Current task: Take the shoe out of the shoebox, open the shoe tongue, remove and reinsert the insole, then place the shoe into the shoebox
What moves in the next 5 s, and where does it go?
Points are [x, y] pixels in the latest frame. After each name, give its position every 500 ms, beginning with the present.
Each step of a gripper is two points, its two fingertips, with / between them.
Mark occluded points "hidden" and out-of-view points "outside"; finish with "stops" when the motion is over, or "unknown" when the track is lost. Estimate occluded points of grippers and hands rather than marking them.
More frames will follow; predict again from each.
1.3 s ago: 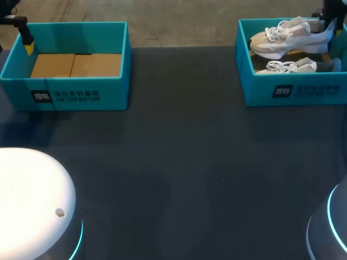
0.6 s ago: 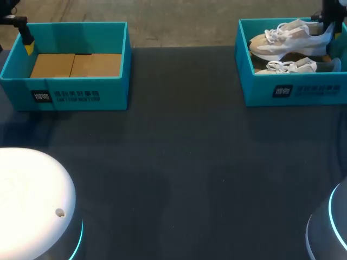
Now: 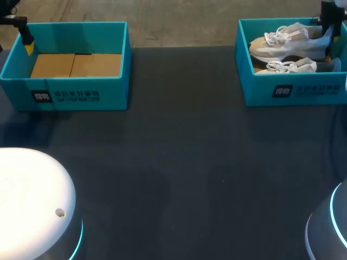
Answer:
white and beige sneaker: [292, 44] [291, 44] [288, 49] [289, 49] [288, 52] stops
robot's right gripper: [329, 42]/[333, 42] [328, 43]/[332, 42] [324, 47]/[328, 47] [325, 48]/[329, 47] [323, 52]/[326, 51] [321, 53]/[325, 53] stops

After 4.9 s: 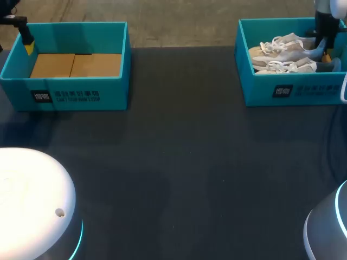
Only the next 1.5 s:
robot's right gripper: [321, 54]/[325, 54] [320, 53]/[328, 52] [317, 53]/[329, 52] [310, 52]/[333, 50]

